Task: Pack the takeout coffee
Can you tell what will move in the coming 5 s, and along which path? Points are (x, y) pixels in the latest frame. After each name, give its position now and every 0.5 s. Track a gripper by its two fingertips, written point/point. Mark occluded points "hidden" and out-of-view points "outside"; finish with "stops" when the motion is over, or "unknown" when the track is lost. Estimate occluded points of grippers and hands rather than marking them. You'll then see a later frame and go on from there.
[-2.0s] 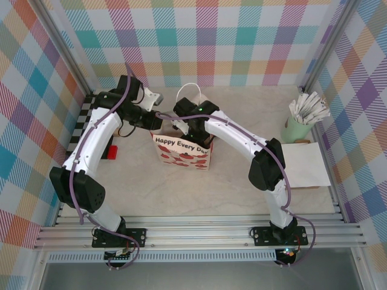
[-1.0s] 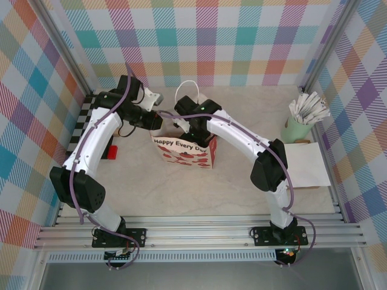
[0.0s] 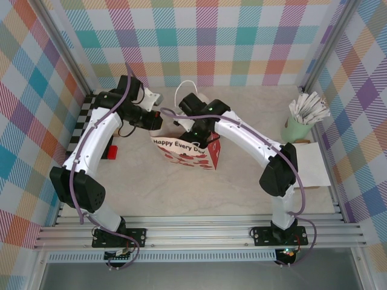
robot's left gripper: (162, 125)/(162, 125) (161, 125)/(161, 125) (160, 127)/(160, 127) (160, 127)/(160, 127) (160, 127)/(160, 127) (160, 130)/(160, 130) (160, 131)/(160, 131) (157, 130)/(162, 130) (135, 109)/(155, 110) (115, 107)/(138, 101) (113, 106)/(137, 98)
robot's right gripper: (183, 150)/(197, 136) (178, 148)/(190, 132) (172, 141)/(182, 122) (172, 142)/(181, 122) (180, 148)/(190, 128) (189, 150)/(200, 130) (201, 130)/(219, 113) (250, 94)/(276, 100) (299, 107)/(316, 119) (318, 115)/(322, 124) (311, 109)/(313, 118)

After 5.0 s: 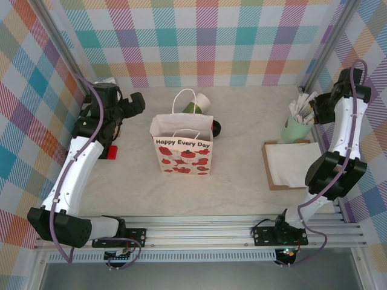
paper-wrapped straw: (305, 114) (301, 115) (301, 115) (301, 115) (301, 115) (271, 95) (241, 75) (200, 107) (184, 126) (186, 133) (190, 140)
robot's left gripper: (113, 106)/(137, 98) (113, 106)/(137, 99) (113, 106)/(137, 99) (112, 106)/(136, 99) (112, 107)/(136, 99) (107, 103)/(130, 93) (111, 102)/(132, 89) (104, 103)/(126, 89) (111, 105)/(132, 92) (121, 106)/(142, 95) (121, 107)/(142, 96)
robot's right gripper: (310, 109)/(313, 118) (304, 115)/(306, 124) (307, 118)/(308, 127) (306, 119)/(307, 124) (307, 122)/(308, 123) (318, 129)/(318, 129) (276, 83)/(277, 84) (220, 110)/(221, 111) (201, 120)/(202, 120) (191, 126)/(192, 126) (188, 128)/(196, 123)

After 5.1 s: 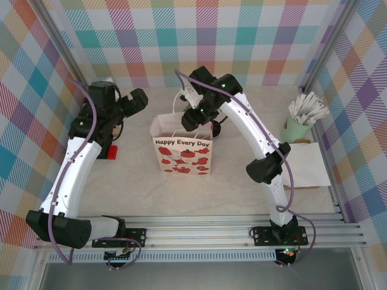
white napkin: (298, 164) (298, 164) (298, 164) (298, 164) (298, 164) (298, 164) (297, 164) (296, 164) (296, 163) (303, 141) (293, 120)
robot's left gripper: (120, 107)/(141, 96) (118, 107)/(139, 95) (120, 107)/(141, 96) (121, 111)/(141, 100) (127, 110)/(147, 102) (116, 112)/(137, 102) (115, 108)/(136, 97) (107, 106)/(129, 94) (110, 105)/(132, 95) (150, 108)/(166, 112) (172, 125)/(186, 133)
robot's right gripper: (188, 128)/(198, 121) (191, 123)/(210, 109) (193, 121)/(213, 108) (241, 104)/(265, 107) (293, 162)/(307, 183) (313, 169)/(324, 191) (314, 169)/(327, 186) (318, 171)/(328, 183) (328, 174)/(328, 175) (327, 121)/(327, 122) (276, 92)/(277, 92)

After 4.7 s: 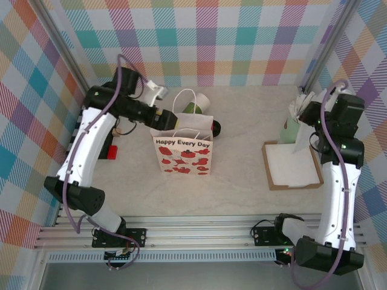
white napkin: (307, 127) (283, 115) (259, 104) (235, 92) (229, 90) (223, 88) (218, 87) (211, 88) (193, 101) (183, 110) (184, 115)
robot's left gripper: (164, 120)/(178, 125) (167, 126)/(181, 132) (169, 135)/(180, 139) (176, 134)/(179, 135) (179, 126)/(181, 127) (170, 133)/(180, 137) (177, 136)/(180, 137) (179, 130)/(179, 130) (145, 110)/(160, 113) (156, 99)/(172, 115) (176, 94)/(186, 114)
robot's right gripper: (311, 105)/(312, 105) (259, 81)/(260, 81) (240, 80)/(241, 80) (239, 69)/(239, 69) (232, 63)/(232, 63) (228, 64)/(228, 64) (224, 67)/(224, 66) (219, 67)/(220, 67) (192, 83)/(192, 82) (181, 85)/(181, 85) (168, 97)/(168, 97)

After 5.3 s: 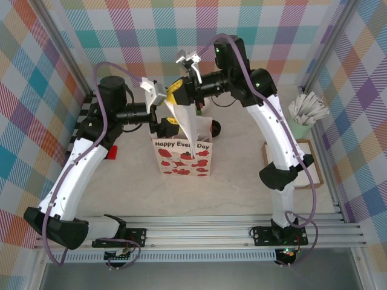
white napkin: (186, 120) (186, 121) (183, 125) (180, 127) (177, 121) (174, 114) (174, 113) (175, 113) stops
robot's left gripper: (180, 99)/(186, 122) (179, 99)/(185, 117) (180, 103)/(180, 103) (173, 113)/(173, 113) (167, 106)/(168, 106) (162, 107)/(162, 107) (163, 108)/(163, 108) (165, 110)/(165, 110) (166, 112)/(166, 112) stops
robot's right gripper: (166, 97)/(166, 97) (161, 101)/(161, 101) (156, 100)/(157, 99) (165, 105)/(167, 101) (190, 105)/(206, 95) (199, 127)/(214, 127) (187, 127)/(197, 129) (192, 133)/(203, 135) (182, 135)/(191, 136) (180, 131)/(187, 132) (182, 133)/(182, 133)

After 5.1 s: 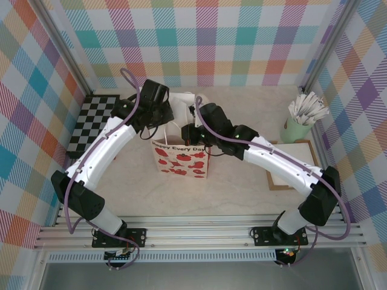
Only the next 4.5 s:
printed paper bag: (181, 146) (181, 146) (181, 149) (175, 154) (172, 156) (173, 155) (175, 154) (178, 150) (178, 147) (178, 146)
white napkin: (175, 116) (174, 123) (171, 134) (172, 138) (173, 137) (174, 137) (172, 135) (175, 134) (176, 131) (177, 130)
robot's left gripper: (166, 116)/(166, 116) (167, 118)/(167, 118) (169, 128)/(169, 128) (172, 137)/(174, 138) (161, 142)/(167, 144) (138, 124)/(158, 132) (147, 115)/(151, 115) (160, 104)/(160, 104) (169, 99)/(169, 99) (171, 98)/(171, 98)
robot's right gripper: (182, 132)/(182, 132) (181, 130)/(182, 130) (182, 130)/(182, 129) (184, 133)/(184, 132) (184, 128)/(185, 128) (186, 127)/(186, 126) (187, 122)/(187, 121) (192, 116)/(204, 109) (194, 109)/(204, 102) (189, 117)/(195, 111)

